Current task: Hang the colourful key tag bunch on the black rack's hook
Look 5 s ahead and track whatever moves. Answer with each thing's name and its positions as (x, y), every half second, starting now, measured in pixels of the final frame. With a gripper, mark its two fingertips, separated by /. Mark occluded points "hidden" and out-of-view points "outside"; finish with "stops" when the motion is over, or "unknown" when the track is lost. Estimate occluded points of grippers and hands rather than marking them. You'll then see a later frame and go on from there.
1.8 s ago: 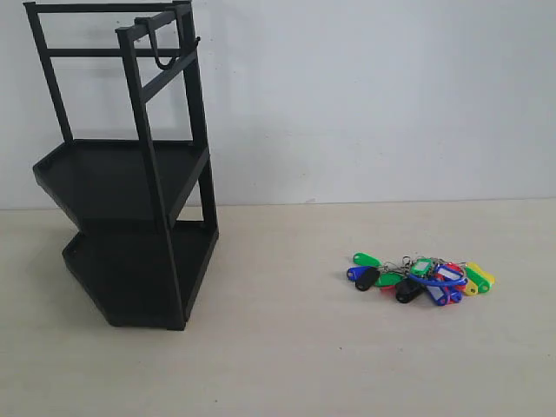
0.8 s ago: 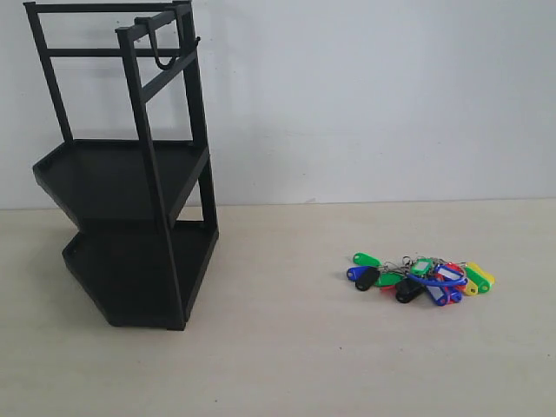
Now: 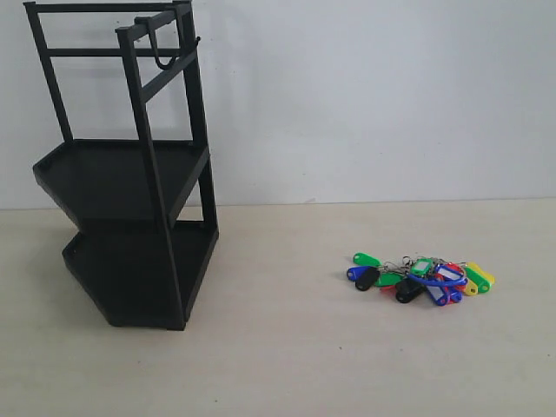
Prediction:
colourful key tag bunch: (420, 279) (420, 279) (420, 279) (420, 279) (420, 279) (420, 279) (420, 279) (420, 279) (420, 279) (423, 278) (408, 257)
robot's right gripper: outside outside outside (496, 257)/(496, 257) (435, 291)/(431, 269) (436, 317)/(430, 283) (430, 303)/(426, 270) (419, 301)/(415, 270) (436, 300)/(433, 269) (438, 285)/(438, 281) (424, 233)/(426, 231)

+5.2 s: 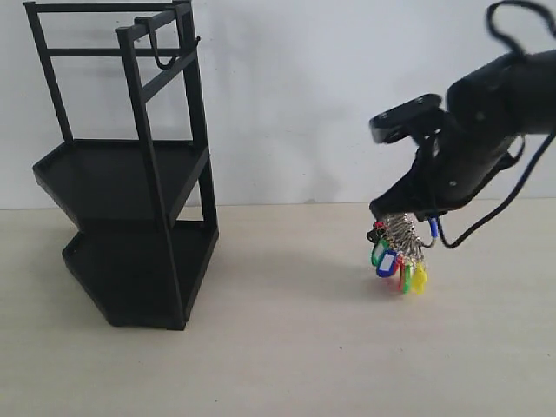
colourful key tag bunch: (401, 248) (391, 164) (385, 138) (381, 151) (371, 152) (358, 143) (346, 135) (316, 139) (283, 144) (259, 123) (223, 113)
robot's right gripper: (419, 214)/(422, 213) (430, 112)/(431, 114) (438, 26)/(439, 28) (430, 75)/(433, 76) (404, 98)/(408, 97) (387, 96)/(391, 95) (380, 78)/(384, 77) (358, 74)/(361, 74) (287, 102)/(290, 100) (268, 49)/(272, 46) (233, 63)/(236, 60)

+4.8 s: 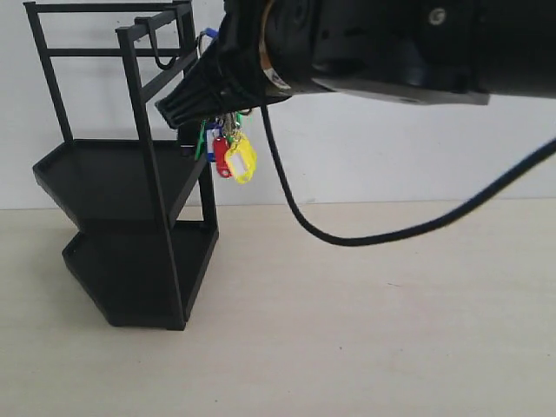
colourful key tag bunch: (222, 116) (225, 109) (214, 111) (201, 117) (194, 123) (194, 138) (187, 149) (183, 149) stops
robot's right gripper: (232, 67)/(236, 65) (223, 49)/(226, 47) (210, 82)/(213, 80) (193, 67)/(196, 65) (187, 88)/(191, 85) (165, 103)/(223, 66) (266, 16)/outside outside outside stops

